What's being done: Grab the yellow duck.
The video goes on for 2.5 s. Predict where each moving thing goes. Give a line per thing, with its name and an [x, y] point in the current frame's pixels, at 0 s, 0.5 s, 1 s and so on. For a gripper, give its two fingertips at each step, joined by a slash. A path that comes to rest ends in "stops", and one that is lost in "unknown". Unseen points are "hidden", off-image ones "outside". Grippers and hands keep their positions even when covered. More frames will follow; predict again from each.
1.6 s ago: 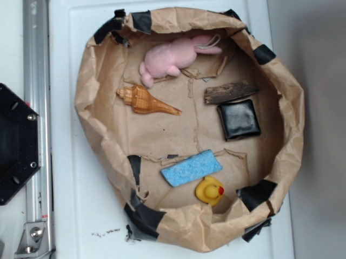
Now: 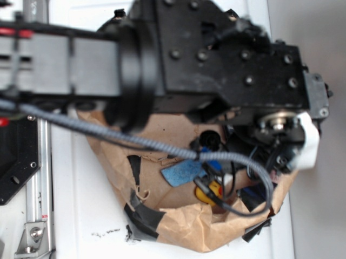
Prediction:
yellow rubber duck: [209, 191] [209, 191] [209, 191] [206, 180] [201, 160] [197, 145]
blue sponge: [191, 168] hidden hidden hidden hidden [166, 170]
black robot gripper: [228, 132]/[261, 154] [215, 154]/[245, 171] [202, 176]/[229, 188] [194, 173]/[219, 183] [188, 154]/[214, 163] [184, 139]/[210, 147]

